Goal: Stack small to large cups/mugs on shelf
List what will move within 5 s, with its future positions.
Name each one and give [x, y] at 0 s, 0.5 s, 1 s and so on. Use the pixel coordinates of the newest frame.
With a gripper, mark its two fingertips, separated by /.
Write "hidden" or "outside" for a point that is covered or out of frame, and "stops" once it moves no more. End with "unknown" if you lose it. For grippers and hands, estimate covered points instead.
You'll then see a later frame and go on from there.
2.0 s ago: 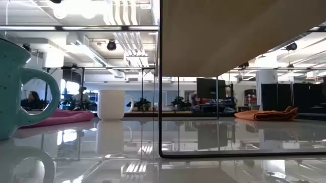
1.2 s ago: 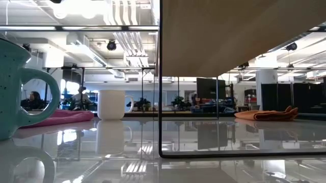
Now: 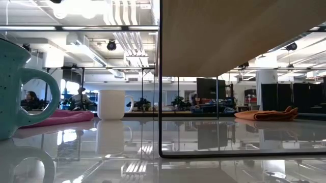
robot's left gripper: outside outside outside outside outside outside outside outside [119, 30]/[122, 28] [115, 63]/[119, 62] [115, 80]/[117, 79]
robot's right gripper: outside outside outside outside outside outside outside outside [212, 11]/[216, 17] [220, 20]/[226, 27] [220, 34]/[227, 40]

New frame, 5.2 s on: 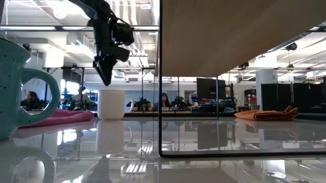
white mug: [114, 105] [114, 105] [114, 105] [126, 79] [142, 47] [158, 15] hidden hidden hidden hidden hidden
robot's left gripper: [111, 85]/[112, 83] [113, 89]/[115, 89] [114, 94]/[115, 95] [115, 101]/[115, 101] [120, 72]/[120, 72] [159, 12]/[159, 12] [178, 34]/[178, 34] [183, 47]/[183, 47] [187, 47]/[187, 45] [180, 36]/[181, 33] [173, 46]/[174, 44]
robot's right gripper: [219, 38]/[226, 44] [217, 45]/[224, 51] [216, 44]/[223, 50] [216, 44]/[223, 50] [218, 45]/[225, 51] [225, 49]/[232, 53] [239, 36]/[246, 42] [222, 46]/[228, 53] [217, 50]/[222, 57] [216, 52]/[222, 59] [208, 59]/[214, 66]

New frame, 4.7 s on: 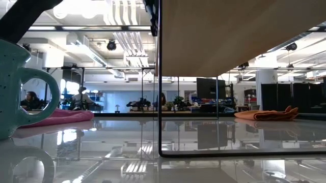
robot's left gripper: [173, 44]/[174, 41] [177, 39]/[178, 36] [161, 43]/[163, 41] [166, 52]/[167, 49] [167, 51]/[168, 48] [171, 48]/[172, 43] [161, 43]/[162, 39] [145, 37]/[146, 32] [93, 37]/[91, 29] [18, 31]/[4, 17] outside
robot's right gripper: [214, 51]/[220, 58] [205, 59]/[211, 65] [201, 59]/[207, 65] [197, 61]/[203, 67] [197, 61]/[203, 68] [199, 62]/[205, 69] [204, 57]/[210, 62] [252, 58]/[258, 63] [263, 58]/[270, 64] stops

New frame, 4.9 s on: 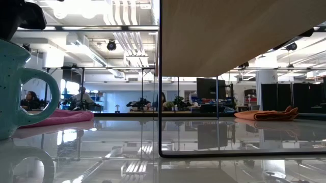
teal speckled mug: [11, 89] [11, 89] [21, 87] [94, 17] hidden hidden hidden hidden hidden hidden hidden
robot's left gripper: outside [0, 74]/outside [11, 76]/[9, 75] [92, 19]/[92, 19] outside [180, 13]/[180, 13] [193, 16]/[193, 15] [200, 10]/[199, 9] [198, 13]/[198, 11] [196, 15]/[196, 9] [196, 14]/[196, 9]
robot's right gripper: [262, 60]/[268, 65] [262, 60]/[268, 65] [262, 60]/[268, 65] [262, 60]/[268, 65] [247, 55]/[253, 62] [229, 51]/[232, 55] [224, 53]/[225, 54] [220, 43]/[220, 44] [223, 46]/[223, 47] [225, 48]/[225, 49] [227, 52]/[228, 53]

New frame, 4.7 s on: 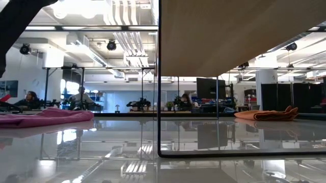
robot's left gripper: [195, 17]/[196, 10] [197, 13]/[197, 8] outside [161, 12]/[162, 6] [176, 16]/[178, 9] [175, 18]/[177, 12] [165, 19]/[167, 13] [161, 22]/[163, 16] [167, 16]/[169, 9] [169, 24]/[171, 18] [158, 33]/[160, 29]
robot's right gripper: [225, 49]/[226, 50] [228, 52]/[228, 53] [219, 49]/[219, 50] [208, 54]/[209, 55] [218, 55]/[219, 56] [221, 50]/[221, 51] [213, 41]/[213, 42] [203, 40]/[204, 42] [216, 41]/[216, 42] [222, 37]/[222, 38] [225, 33]/[226, 35]

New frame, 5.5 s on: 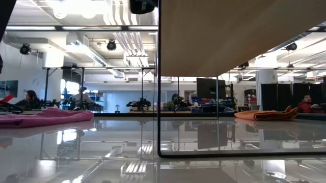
robot's left gripper: [163, 9]/[165, 3] [168, 23]/[170, 17] [158, 25]/[160, 20] [162, 20]/[163, 15] [168, 15]/[170, 10] [171, 16]/[172, 11] [147, 6]/[147, 1] [135, 6]/[136, 0] [132, 7]/[133, 1] stops
robot's right gripper: [231, 31]/[232, 33] [232, 30]/[232, 32] [239, 20]/[239, 22] [226, 20]/[227, 22] [218, 26]/[218, 28] [225, 26]/[226, 28] [287, 33]/[287, 34] outside outside outside outside

